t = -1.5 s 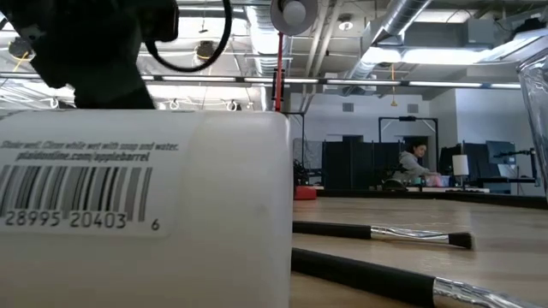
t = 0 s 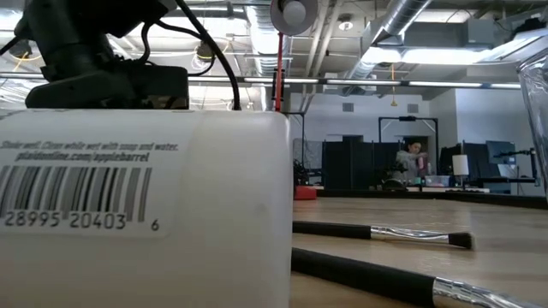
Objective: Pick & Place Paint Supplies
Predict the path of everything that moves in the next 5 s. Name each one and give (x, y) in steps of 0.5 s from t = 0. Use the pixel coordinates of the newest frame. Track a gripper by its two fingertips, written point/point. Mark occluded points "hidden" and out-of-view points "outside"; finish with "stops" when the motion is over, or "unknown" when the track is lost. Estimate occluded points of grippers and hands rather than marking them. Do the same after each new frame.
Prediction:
gray paint bottle with white cap: hidden hidden (244, 175) (286, 133) (327, 92) (357, 74) (365, 63) (362, 66) (357, 73) (363, 64) (364, 64)
robot's left gripper: (152, 213)/(146, 215) (165, 211)/(161, 212) (187, 200)/(187, 199) (239, 151)/(237, 143) (269, 155)/(265, 142) (317, 132)/(320, 118) (321, 123)/(323, 107) (312, 136)/(314, 122) (312, 136)/(314, 122) (326, 120)/(330, 106) (330, 119)/(334, 105)
robot's right gripper: outside outside/(454, 18) (485, 12)/(437, 51) (482, 15)/(433, 53) (449, 33)/(412, 63) (450, 31)/(411, 62) (465, 18)/(426, 57) outside/(439, 52) (429, 9)/(397, 62) (397, 17)/(370, 66) (422, 27)/(392, 71)

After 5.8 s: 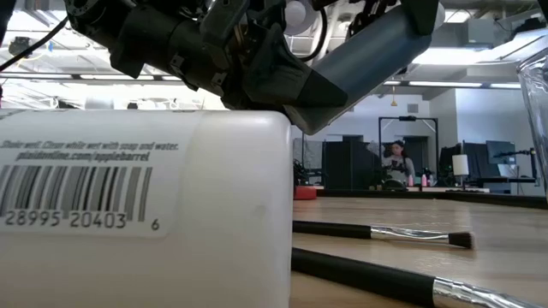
gray paint bottle with white cap: (364, 68) (365, 67) (374, 61) (392, 38) hidden hidden hidden hidden hidden hidden hidden
robot's left gripper: (334, 115)/(339, 101) (333, 117)/(339, 102) (300, 153)/(304, 140) (258, 181)/(258, 172) (262, 175)/(264, 165) (264, 172)/(267, 162) (258, 171)/(258, 160) stops
robot's right gripper: (419, 39)/(397, 74) (418, 43)/(401, 71) (432, 29)/(415, 61) outside/(448, 27) outside outside outside outside outside outside outside

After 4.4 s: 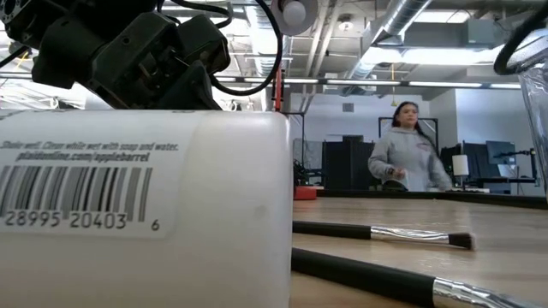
robot's left gripper: (258, 168)/(258, 157) (258, 168)/(258, 157) (258, 168)/(258, 157) (258, 168)/(257, 157) (257, 168)/(256, 157) (257, 168)/(256, 157) (257, 168)/(256, 157) (258, 167)/(257, 156) (258, 167)/(257, 155) (261, 163)/(260, 150) (275, 127)/(274, 102)

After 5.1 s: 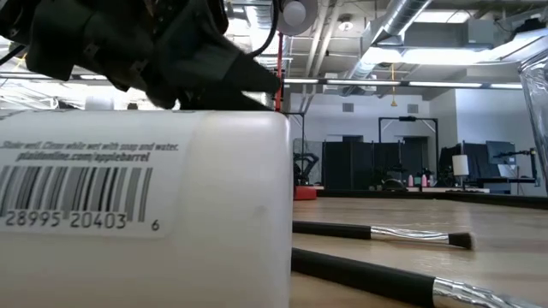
robot's left gripper: (278, 120)/(278, 92) (288, 94)/(289, 58) (285, 92)/(286, 54) outside outside outside outside outside outside outside outside

